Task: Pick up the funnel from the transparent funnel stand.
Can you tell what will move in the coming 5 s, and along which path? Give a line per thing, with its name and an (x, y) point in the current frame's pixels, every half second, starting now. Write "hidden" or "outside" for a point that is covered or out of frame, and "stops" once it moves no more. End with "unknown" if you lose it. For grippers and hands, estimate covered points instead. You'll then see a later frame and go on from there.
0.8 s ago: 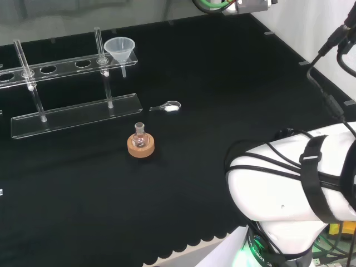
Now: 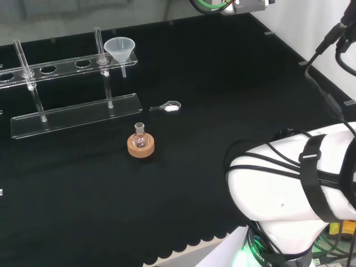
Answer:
robot's hand: outside outside outside (143, 7) (117, 19) (106, 28) (96, 32) (96, 40) (101, 40) (103, 42) (104, 44)

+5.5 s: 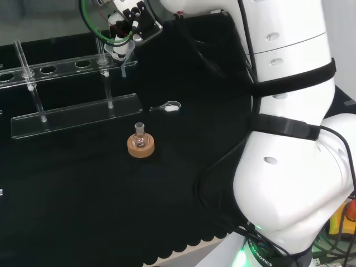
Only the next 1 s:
translucent plastic funnel: (120, 51) (121, 42) (118, 14)
robot's hand: (109, 46) (109, 40) (106, 9)

